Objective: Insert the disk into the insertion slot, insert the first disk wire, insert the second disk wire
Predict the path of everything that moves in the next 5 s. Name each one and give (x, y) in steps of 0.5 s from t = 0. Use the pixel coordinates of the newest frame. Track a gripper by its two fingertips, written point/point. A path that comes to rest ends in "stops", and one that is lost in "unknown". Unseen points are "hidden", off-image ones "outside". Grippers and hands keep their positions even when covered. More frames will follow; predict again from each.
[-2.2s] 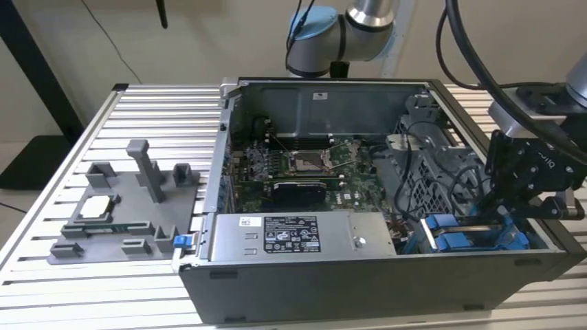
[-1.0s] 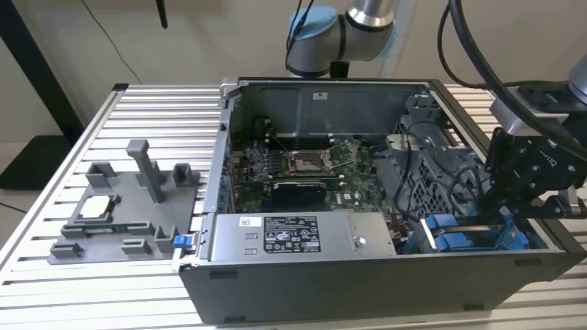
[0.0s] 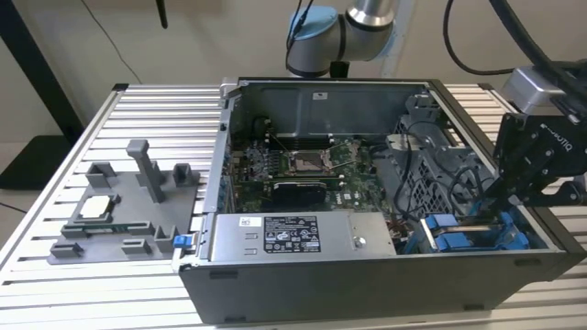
gripper: (487, 168)/(522, 224) (490, 163)/(528, 218) (491, 160)/(528, 216) (490, 159)/(528, 215) (489, 156)/(526, 210) (494, 155)/(532, 208) (499, 154)/(537, 208) stops

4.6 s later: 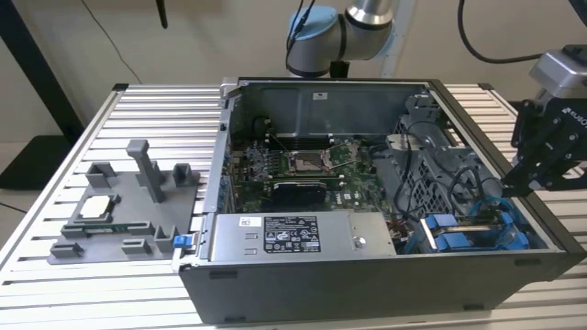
gripper: (502, 156)/(542, 209) (501, 158)/(540, 211) (499, 158)/(538, 211) (510, 189)/(510, 189) (510, 189)/(510, 189) (510, 189)/(510, 189) (511, 184)/(511, 184) (505, 178)/(505, 178) (496, 173)/(496, 173) (485, 173)/(485, 173) (485, 181)/(485, 181)

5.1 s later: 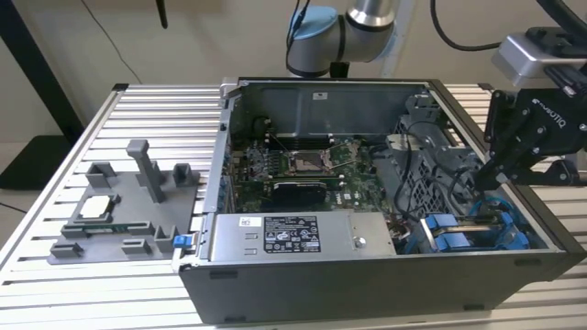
gripper: (485, 184)/(485, 184) (482, 192)/(482, 192) (479, 193)/(479, 193) (477, 194)/(477, 194) (475, 193)/(475, 193) (477, 193)/(477, 193) (481, 195)/(481, 195) (482, 199)/(482, 199) (482, 200)/(482, 200) (482, 201)/(482, 201) (483, 206)/(483, 206)

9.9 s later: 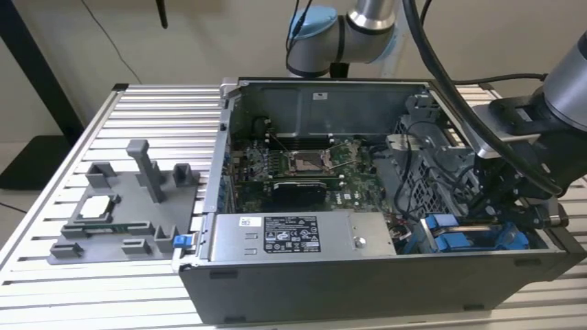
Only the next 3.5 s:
gripper: (479, 209)/(479, 209) (478, 211)/(478, 211) (476, 213)/(476, 213) (465, 180)/(496, 238) (471, 170)/(503, 229) (478, 158)/(512, 219) (485, 147)/(521, 209) (490, 139)/(529, 201)

